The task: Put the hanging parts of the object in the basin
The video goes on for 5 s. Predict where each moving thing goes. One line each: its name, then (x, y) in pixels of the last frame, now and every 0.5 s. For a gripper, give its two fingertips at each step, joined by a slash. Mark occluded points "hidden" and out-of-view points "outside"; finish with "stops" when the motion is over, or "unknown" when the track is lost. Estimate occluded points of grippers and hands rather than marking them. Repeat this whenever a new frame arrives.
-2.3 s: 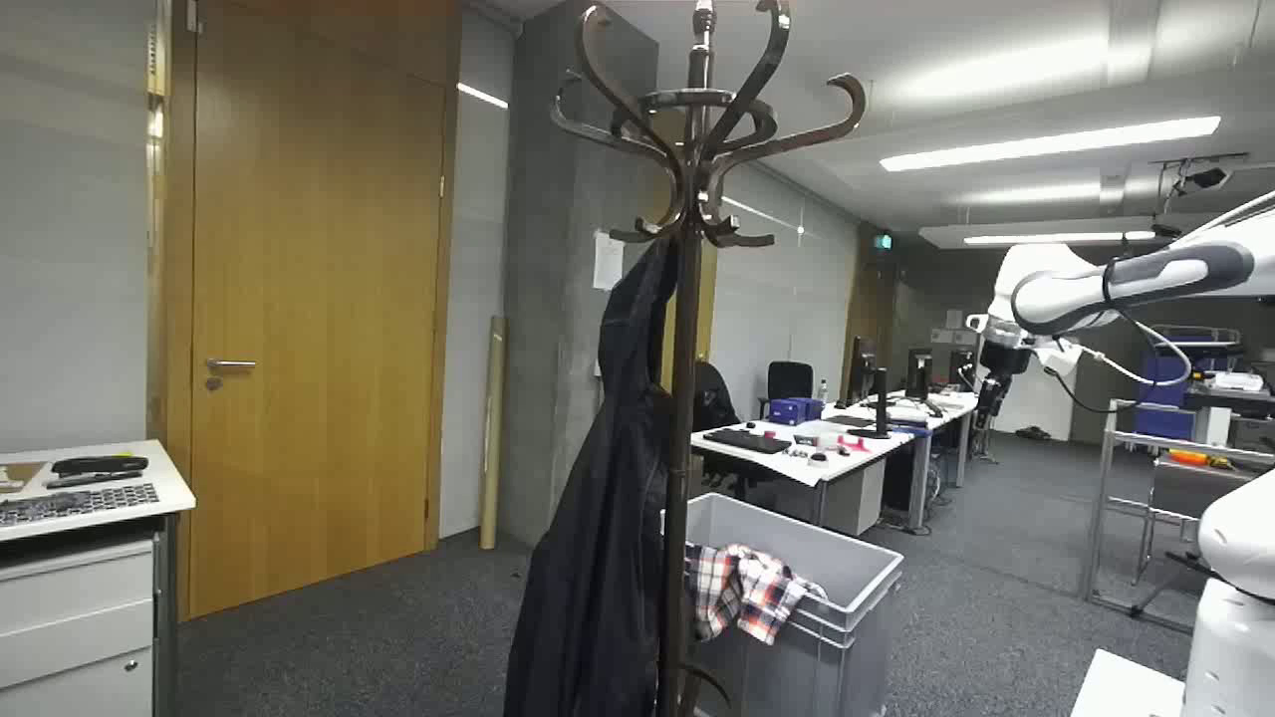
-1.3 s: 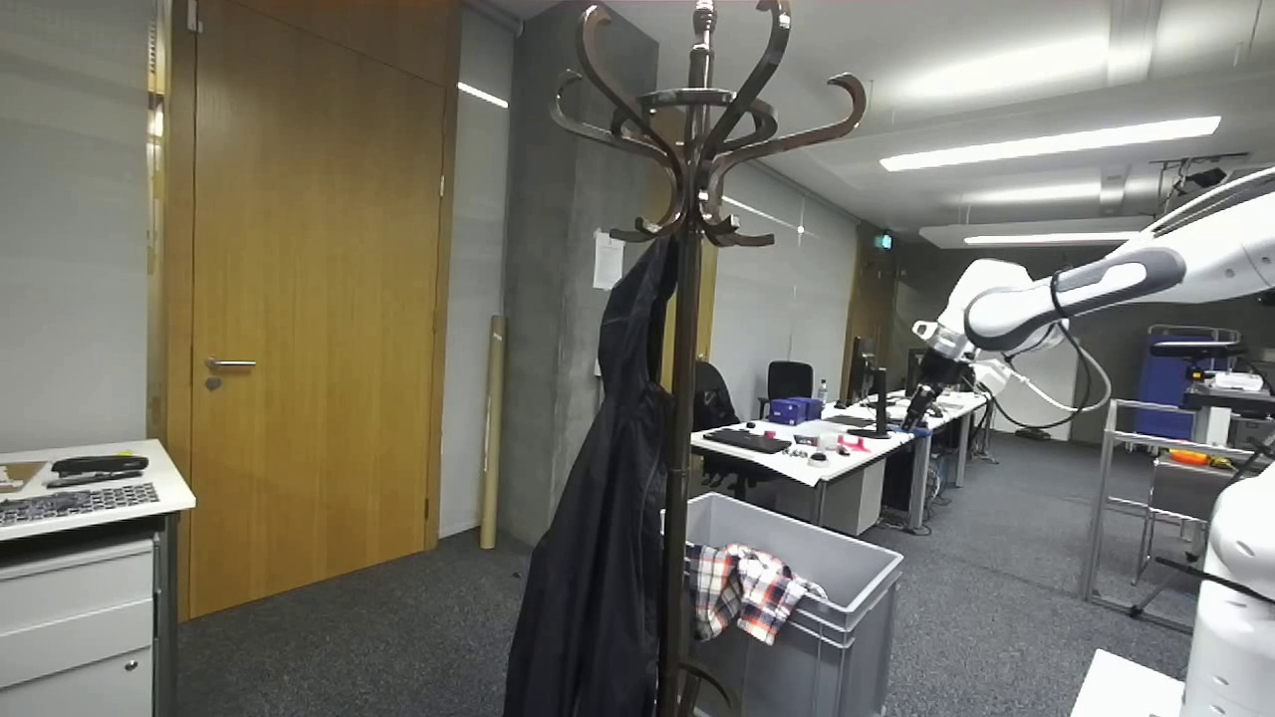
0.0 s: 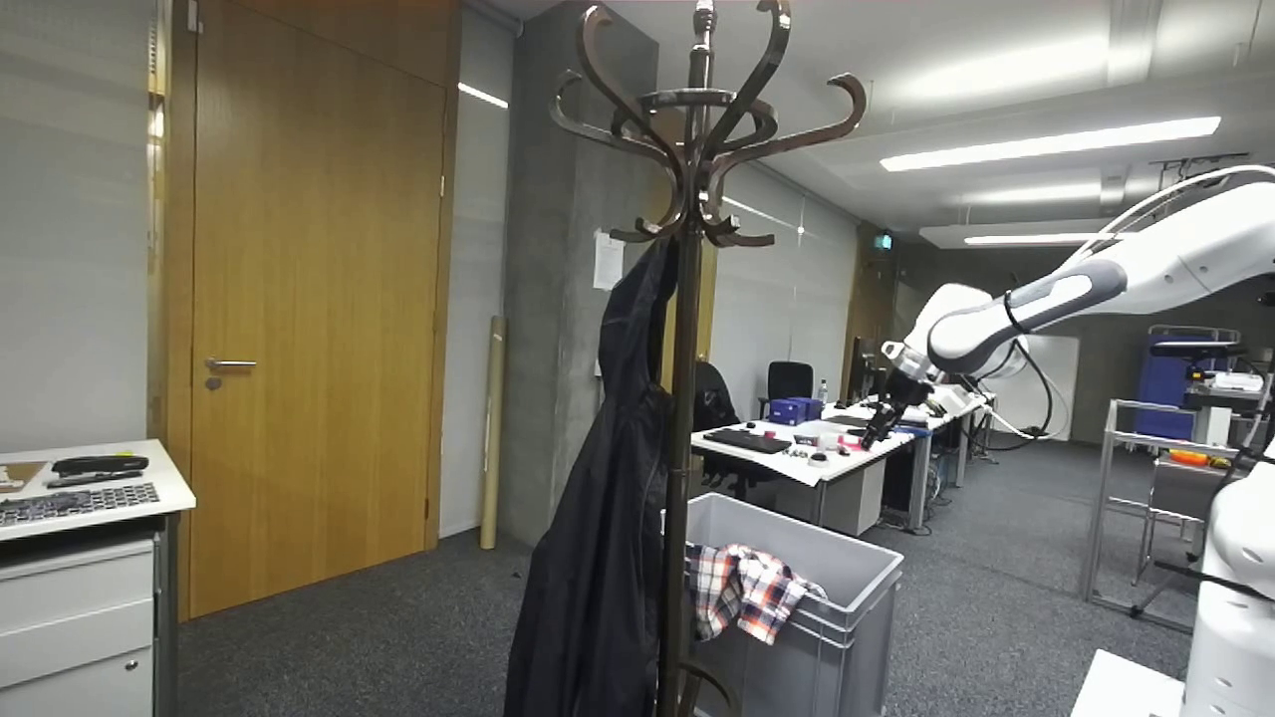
gripper: (877, 439)/(864, 448) (852, 451)/(839, 460) (836, 467)/(822, 475) (812, 478)/(798, 486) (790, 485)/(776, 494) (777, 495)/(763, 508) (771, 506)/(756, 520) (770, 508)/(756, 523) (764, 506)/(750, 525) (746, 525)/(739, 551) (727, 535)/(729, 563)

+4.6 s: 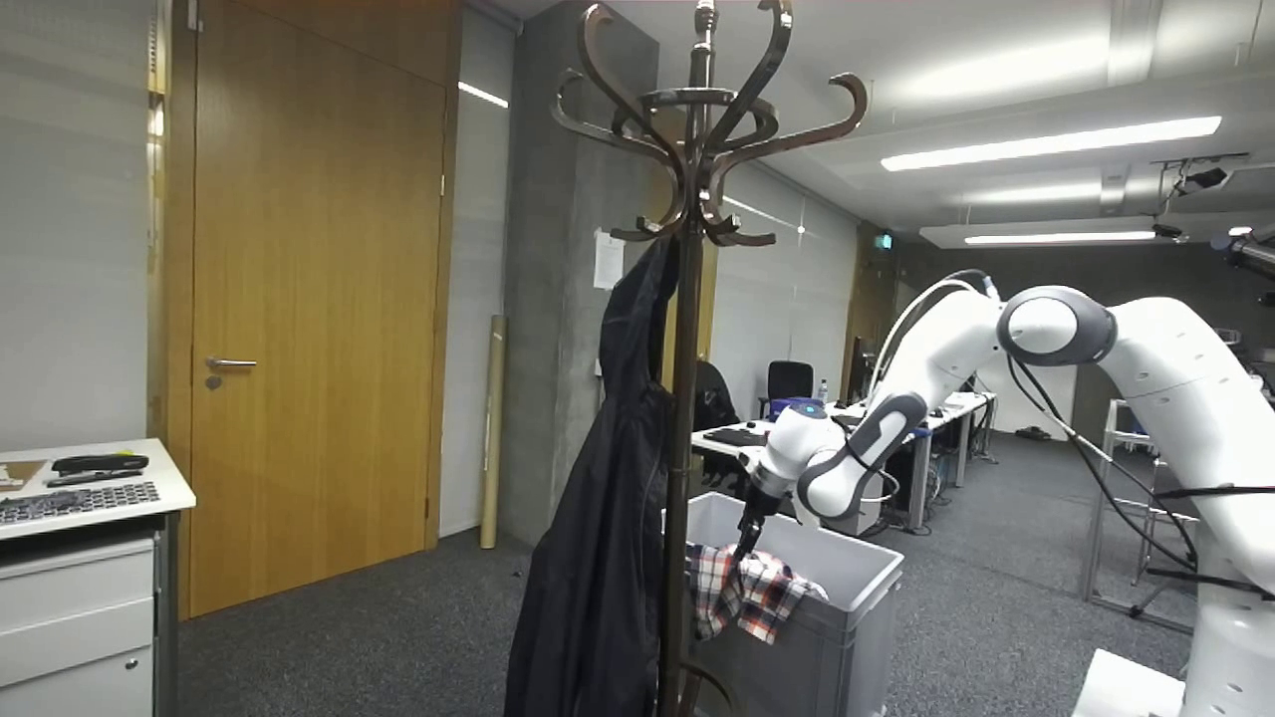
gripper: (741, 529)/(737, 556) (728, 534)/(729, 563) (728, 542)/(731, 572) (721, 547)/(733, 580) (718, 561)/(737, 594) (723, 582)/(749, 612) (737, 597)/(768, 622) (748, 605)/(783, 625) (741, 602)/(776, 622) (745, 609)/(777, 627) (749, 613)/(761, 620)

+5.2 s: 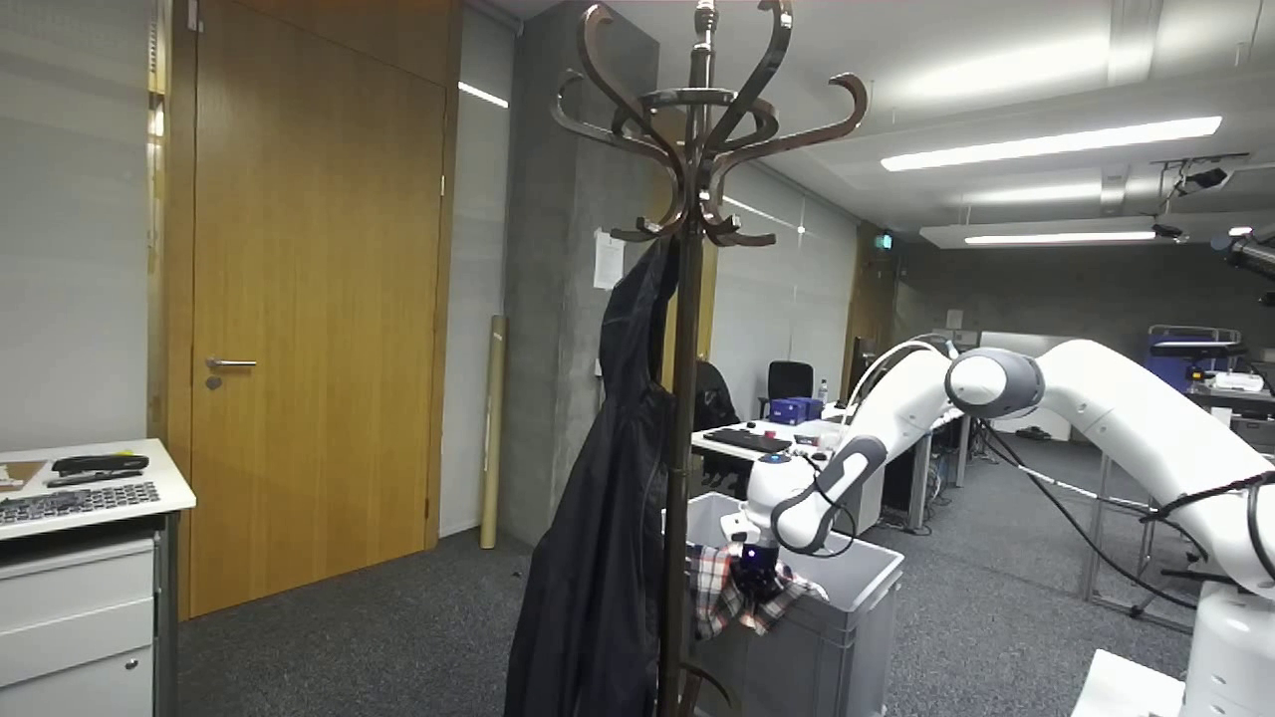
plaid shirt: (749, 588) (747, 583) (750, 574) (758, 566) (763, 566) (760, 572) (751, 584) stops
gripper: (749, 610)/(753, 612) (742, 577)/(745, 579) (749, 529)/(752, 532) (769, 498)/(771, 501) (792, 492)/(793, 495) (800, 501)/(802, 512) (783, 496)/(788, 522) (734, 486)/(745, 515) (699, 497)/(719, 526) (694, 523)/(719, 550) (698, 546)/(726, 570)

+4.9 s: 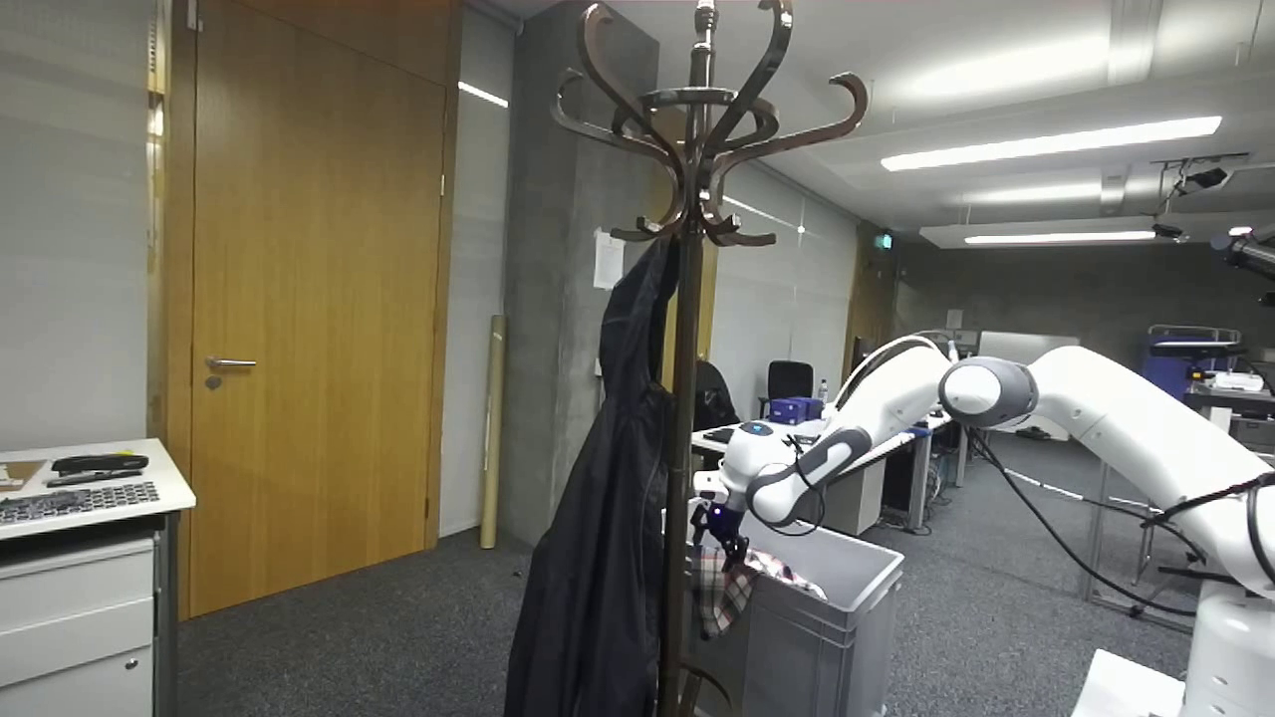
plaid shirt: (751, 584) (751, 584) (751, 584) (751, 584) (751, 584) (751, 583) (749, 578) (752, 561) (763, 552) (766, 570) (767, 576)
gripper: (698, 542)/(724, 568) (705, 560)/(735, 582) (717, 569)/(749, 588) (720, 572)/(752, 591) (713, 574)/(744, 593) (717, 584)/(731, 593) (710, 557)/(711, 558) (721, 502)/(721, 503) (763, 478)/(763, 478) (769, 482)/(772, 496) (760, 477)/(759, 506)

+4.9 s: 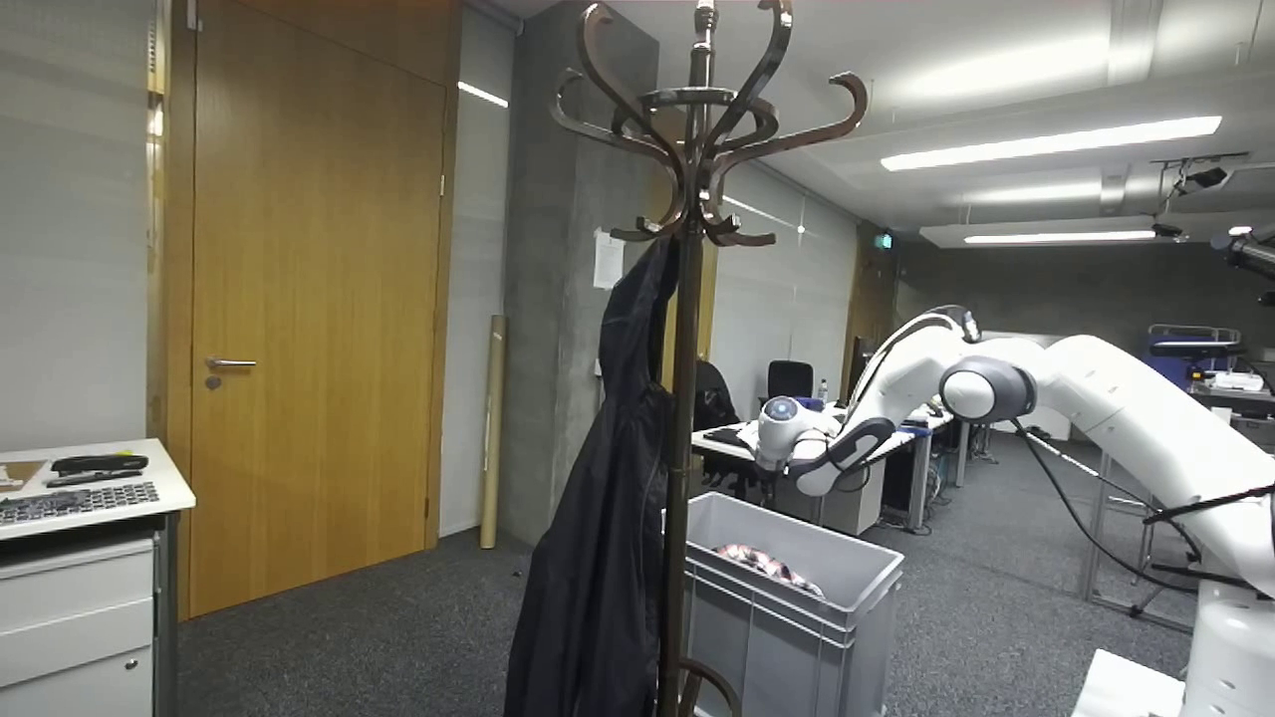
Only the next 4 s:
gripper: (763, 479)/(765, 504) (761, 470)/(754, 497) (781, 444)/(764, 463) (772, 446)/(750, 454) (768, 448)/(750, 451) (804, 460)/(792, 472) (803, 459)/(797, 474) (801, 457)/(796, 473) (806, 475)/(804, 496)

